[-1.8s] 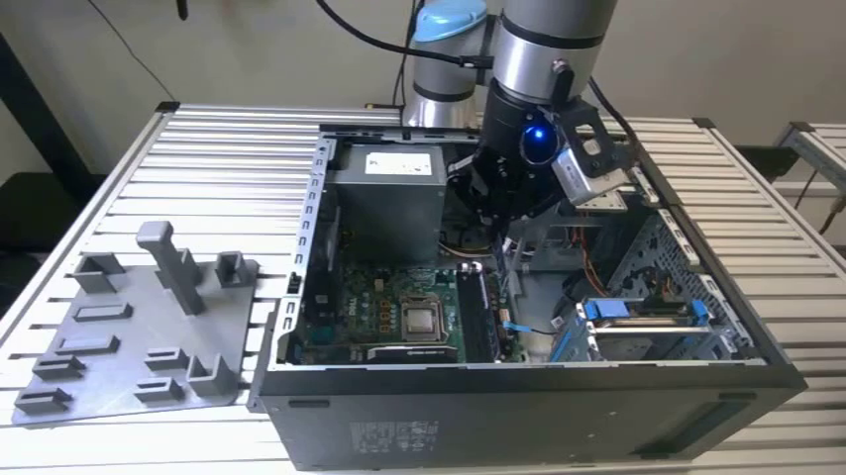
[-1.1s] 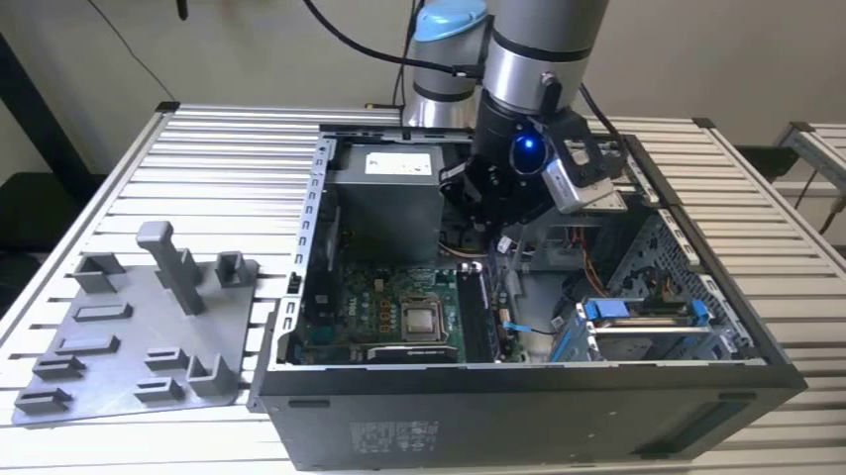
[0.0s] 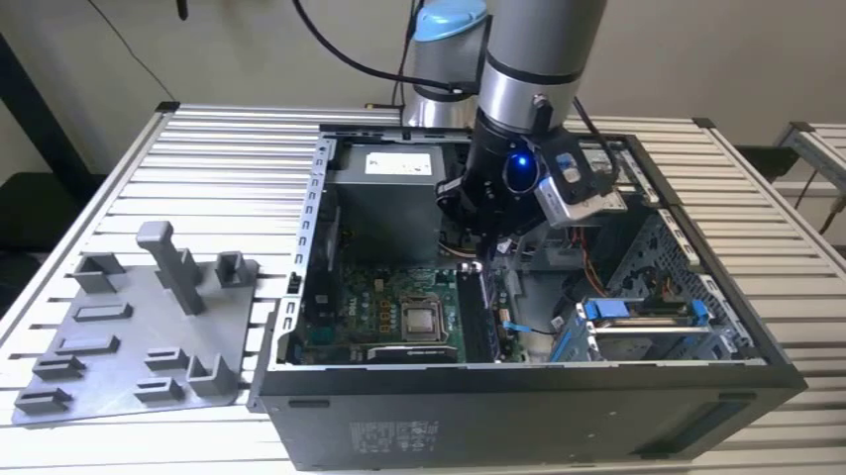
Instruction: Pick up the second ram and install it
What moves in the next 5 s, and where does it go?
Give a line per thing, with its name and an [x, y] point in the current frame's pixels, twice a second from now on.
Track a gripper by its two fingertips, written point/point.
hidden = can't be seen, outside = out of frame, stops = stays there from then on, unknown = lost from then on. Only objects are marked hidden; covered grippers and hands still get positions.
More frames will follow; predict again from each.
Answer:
RAM stick: [485, 289] [484, 292] [483, 295] [482, 298] [480, 301] [478, 304] [476, 307] [474, 310] stops
gripper: [488, 252]/[484, 252] [487, 256]/[483, 256] [485, 261]/[482, 261] [484, 268]/[480, 268] [482, 273]/[479, 273] [480, 279]/[476, 279] [477, 285]/[473, 285] [476, 292]/[473, 292] [475, 296]/[472, 296] stops

